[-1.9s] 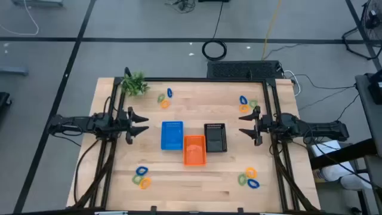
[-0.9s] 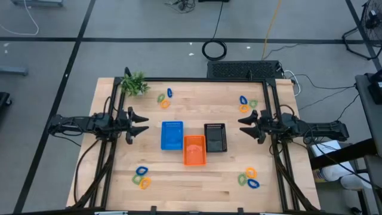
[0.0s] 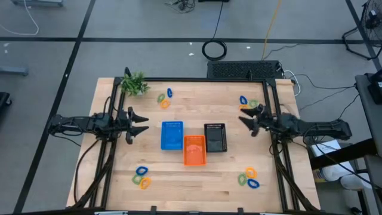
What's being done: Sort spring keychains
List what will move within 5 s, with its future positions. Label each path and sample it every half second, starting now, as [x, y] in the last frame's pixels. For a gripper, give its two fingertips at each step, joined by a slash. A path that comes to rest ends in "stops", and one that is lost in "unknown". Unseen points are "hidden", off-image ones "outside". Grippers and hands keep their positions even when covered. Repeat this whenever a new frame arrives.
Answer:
blue spring keychain: [243, 100] hidden [243, 100] hidden hidden hidden hidden hidden hidden [215, 124] [210, 127]
robot's right gripper: [240, 115]/[242, 109] [235, 99]/[242, 94] [238, 100]/[245, 96] [238, 103]/[244, 100] [236, 104]/[243, 101] [239, 104]/[242, 103] [240, 104]/[240, 103] [240, 97]/[240, 97] [229, 101]/[229, 101] [219, 119]/[219, 119] [215, 136]/[215, 136]

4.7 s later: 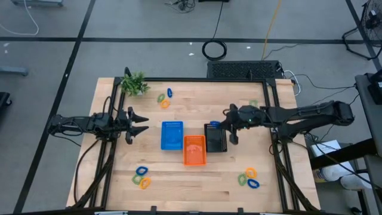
blue spring keychain: [215, 124] [207, 129] [202, 132] [200, 131] [198, 131] [196, 131] [194, 131] [193, 131] [194, 131] [193, 131] hidden
robot's left gripper: [149, 120]/[149, 128] [148, 117]/[149, 125] [146, 113]/[146, 120] [149, 109]/[151, 116] [176, 115]/[177, 124] [189, 120]/[189, 128] [193, 126]/[193, 135] [193, 126]/[194, 134] [193, 130]/[193, 131] [193, 129]/[193, 129] [186, 125]/[186, 125]
robot's right gripper: [217, 127]/[217, 127] [212, 136]/[212, 136] [203, 135]/[203, 135] [202, 133]/[202, 133] [196, 133]/[196, 133] [195, 134]/[195, 134] [195, 134]/[195, 134] [195, 134]/[195, 134] [195, 134]/[195, 134] [195, 136]/[195, 133] [200, 137]/[200, 126]

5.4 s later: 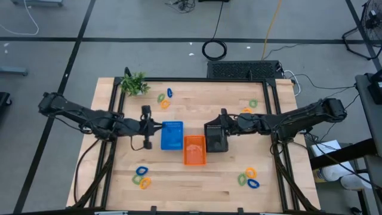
robot's left gripper: [164, 126]/[164, 126] [165, 132]/[165, 132] [169, 134]/[169, 134] [169, 132]/[169, 135] [169, 132]/[169, 134] [169, 132]/[169, 134] [170, 132]/[170, 134] [173, 132]/[173, 134] [180, 131]/[180, 133] [183, 130]/[183, 132] [183, 130]/[184, 132]
robot's right gripper: [205, 136]/[206, 125] [205, 133]/[206, 122] [205, 133]/[206, 122] [205, 133]/[206, 122] [206, 135]/[207, 125] [223, 175]/[219, 168] [229, 194]/[227, 184] [247, 197]/[250, 190] [250, 190]/[253, 183] [252, 185]/[256, 181] [255, 183]/[256, 183]

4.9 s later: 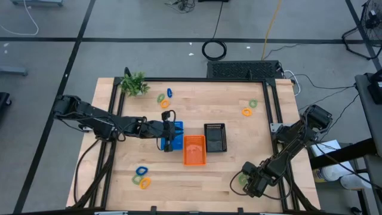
blue spring keychain: hidden hidden [249, 181] [240, 174] [230, 168] [220, 151] [215, 135] [215, 124] [220, 121] [220, 121] [219, 116]
robot's left gripper: [183, 130]/[184, 132] [184, 130]/[184, 132] [184, 130]/[184, 132] [184, 130]/[184, 132] [184, 130]/[184, 132] [184, 130]/[184, 132] [184, 130]/[184, 132] [184, 129]/[184, 132] [163, 112]/[163, 115] [158, 112]/[158, 114] [161, 108]/[162, 110]
robot's right gripper: [255, 183]/[255, 182] [255, 190]/[255, 190] [250, 186]/[250, 186] [246, 187]/[246, 186] [231, 172]/[231, 172] [218, 154]/[218, 154] [213, 135]/[213, 135] [214, 125]/[214, 125] [218, 122]/[218, 122] [218, 122]/[218, 122] [217, 117]/[217, 117]

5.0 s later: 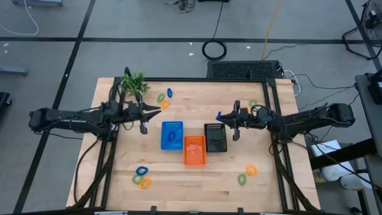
blue spring keychain: [219, 116] [210, 118] [198, 119] [191, 120] stops
robot's left gripper: [161, 108]/[162, 110] [166, 107]/[167, 113] [174, 117]/[174, 125] [179, 120]/[178, 128] [190, 119]/[190, 128] [194, 119]/[194, 128] stops
robot's right gripper: [217, 117]/[217, 117] [208, 120]/[208, 120] [193, 121]/[193, 121] [189, 122]/[189, 122] stops

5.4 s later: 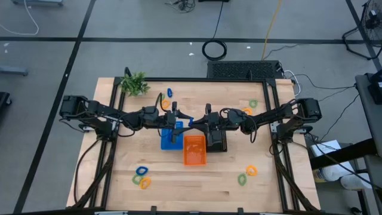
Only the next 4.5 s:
blue spring keychain: [191, 122] [191, 122] [191, 122] [190, 122] [183, 126] [176, 130] [172, 133] [174, 136] [176, 138] [177, 139]
robot's left gripper: [194, 119]/[194, 128] [194, 119]/[194, 128] [194, 123]/[194, 125] [194, 123]/[193, 125] [191, 122]/[191, 123] [180, 124]/[180, 125] [173, 136]/[173, 137] [172, 136]/[172, 138] [172, 134]/[172, 140] [173, 131]/[172, 139]

